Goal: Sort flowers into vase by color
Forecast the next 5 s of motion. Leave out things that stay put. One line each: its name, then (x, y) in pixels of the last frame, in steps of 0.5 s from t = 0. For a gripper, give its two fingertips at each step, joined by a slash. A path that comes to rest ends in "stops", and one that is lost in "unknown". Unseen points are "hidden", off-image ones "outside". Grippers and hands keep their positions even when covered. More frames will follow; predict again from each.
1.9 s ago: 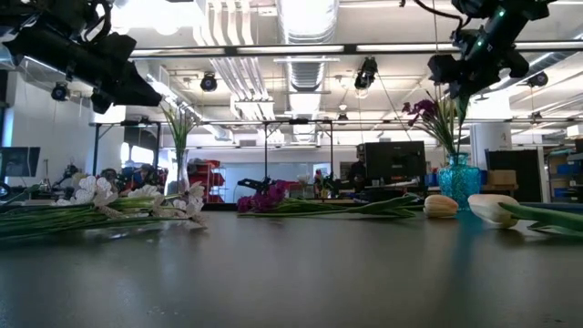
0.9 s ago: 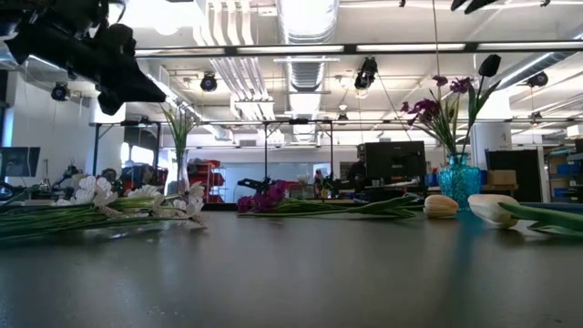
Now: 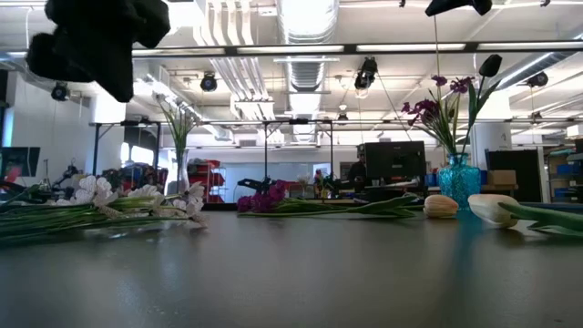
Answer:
bunch of small white flowers: (98, 210) (98, 210) (98, 210) (100, 210) (118, 154) (143, 94) (170, 48) (174, 49) (172, 62) (173, 78) (180, 106)
robot's left gripper: (123, 101)/(123, 101) (66, 134)/(70, 132) outside outside outside (166, 96)/(166, 96) (181, 57)/(181, 57) (183, 57)/(183, 57) (180, 74)/(180, 74) (171, 97)/(171, 97) (177, 126)/(177, 126)
robot's right gripper: (425, 16)/(425, 16) (427, 15)/(427, 15) (427, 15)/(428, 15) (427, 15)/(427, 15) (426, 14)/(426, 14) (425, 13)/(425, 13) (422, 9)/(422, 9) (420, 5)/(420, 5) (419, 3)/(419, 3) stops

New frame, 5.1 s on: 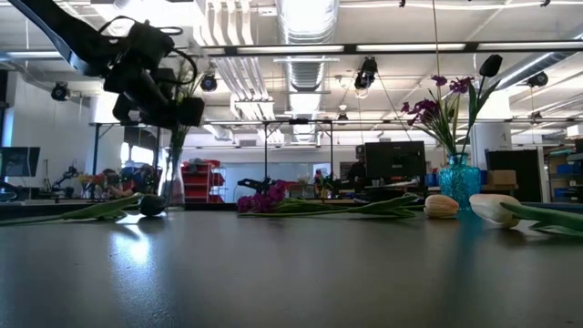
robot's left gripper: (178, 129)/(178, 129) (179, 126)/(186, 127) (173, 115)/(183, 116) (166, 88)/(175, 85) (180, 107)/(180, 107) (142, 150)/(142, 150) (80, 187)/(86, 186) (66, 220)/(73, 219) (108, 194)/(113, 191) (166, 123)/(166, 122) (159, 130)/(159, 130)
robot's right gripper: outside outside outside outside (410, 11)/(410, 12) (408, 34)/(408, 34) (364, 47)/(365, 47) (351, 52)/(352, 53) (332, 142)/(332, 142) (325, 183)/(325, 184) (315, 209)/(315, 209)

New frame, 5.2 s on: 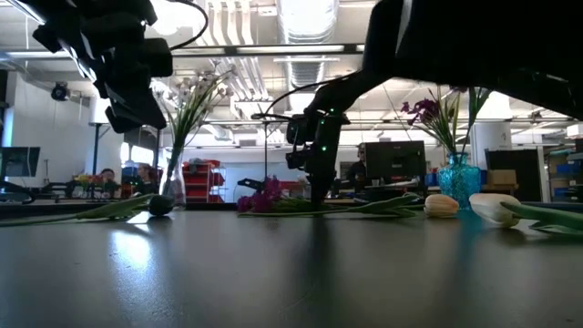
bunch of purple flowers: (282, 200) (294, 132) (342, 64) (397, 50) (412, 42) (423, 30) (424, 43) (403, 57) (414, 76) (417, 80) (421, 89)
robot's left gripper: (161, 125)/(161, 125) (177, 101)/(177, 101) (188, 73)/(188, 73) (195, 65)/(195, 65) (194, 62)/(194, 62) (195, 59)/(195, 59) (193, 61)/(193, 61) (189, 59)/(189, 59) stops
robot's right gripper: (316, 210)/(316, 210) (306, 139)/(306, 139) (355, 66)/(355, 66) (405, 81)/(405, 81) (419, 50)/(419, 50) (430, 44)/(430, 43) (434, 64)/(434, 64) (404, 80)/(405, 80) (420, 96)/(420, 96) (425, 99)/(425, 99) (429, 107)/(430, 107)

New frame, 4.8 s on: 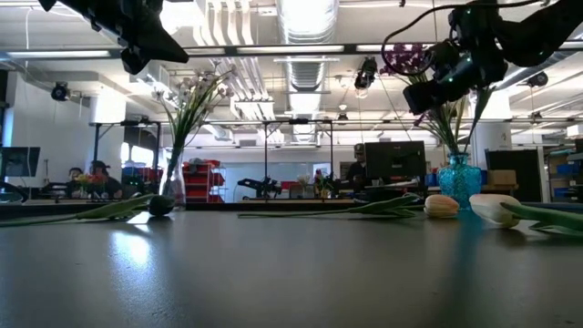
bunch of purple flowers: (420, 85) (423, 95) (426, 106) (429, 114) stops
white tulip: (534, 216) (534, 216) (534, 216) (534, 216) (534, 216) (534, 216) (534, 216) (534, 216) (534, 216) (534, 216) (401, 126)
robot's left gripper: (188, 60)/(188, 60) (188, 60)/(188, 60) (188, 60)/(188, 60) (188, 60)/(188, 60) (187, 62)/(187, 62) (189, 71)/(189, 71) (194, 69)/(194, 69) (194, 75)/(194, 75) (196, 79)/(196, 79) (196, 81)/(196, 81) (203, 61)/(203, 61)
robot's right gripper: (427, 102)/(427, 102) (432, 114)/(433, 114) (431, 129)/(438, 127) (431, 128)/(440, 124) (434, 119)/(448, 115) (439, 87)/(453, 88) (453, 65)/(462, 74) (531, 75)/(544, 92) (553, 191)/(575, 196) (563, 229)/(569, 228) (382, 115)/(383, 115)

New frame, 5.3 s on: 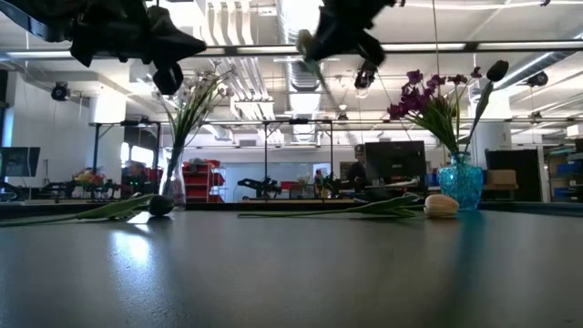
white tulip: (315, 68) (242, 46) (197, 30) (192, 30) (193, 30) (193, 31) (181, 32) (171, 46) (170, 64) (170, 83) (171, 99)
robot's left gripper: (205, 46)/(205, 46) (186, 35)/(186, 35) (185, 31)/(184, 27) (194, 34)/(190, 22) (200, 32)/(197, 22) (200, 27)/(200, 27) (186, 39)/(186, 39) (173, 47)/(173, 47) (178, 54)/(178, 54) (174, 81)/(174, 81) (173, 109)/(173, 109)
robot's right gripper: (307, 61)/(308, 61) (244, 17)/(244, 17) (202, 0)/(202, 1) outside outside outside/(201, 0) outside/(217, 6) outside/(221, 9) stops

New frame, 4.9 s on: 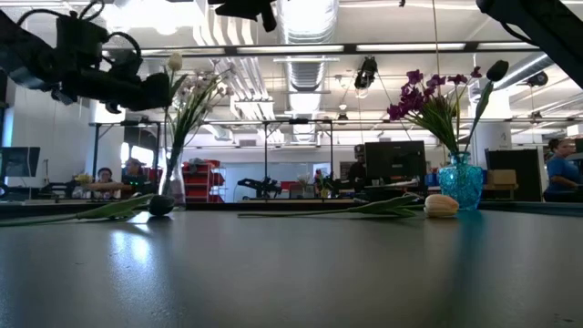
black tulip: (109, 210) (109, 210) (109, 210) (109, 210) (109, 210) (109, 210) (113, 207) (124, 199) (144, 175) (203, 88) (223, 64)
white tulip: (170, 98) (173, 104) (175, 109) stops
robot's left gripper: (172, 104)/(172, 104) (173, 121)/(176, 121) (166, 114)/(172, 113) (162, 99)/(167, 95) (135, 101)/(135, 100) (97, 158)/(100, 154) (81, 202)/(93, 195) (94, 219)/(104, 213) (145, 177)/(145, 176) (210, 86)/(210, 86) (246, 36)/(246, 36)
robot's right gripper: outside/(219, 8) (215, 4)/(220, 13) (215, 4)/(220, 13) outside/(222, 5) (235, 37)/(235, 37) (251, 41)/(251, 41) (262, 34)/(262, 34) (265, 32)/(265, 32) (276, 32)/(276, 32) (284, 35)/(284, 35) (262, 13)/(267, 21)

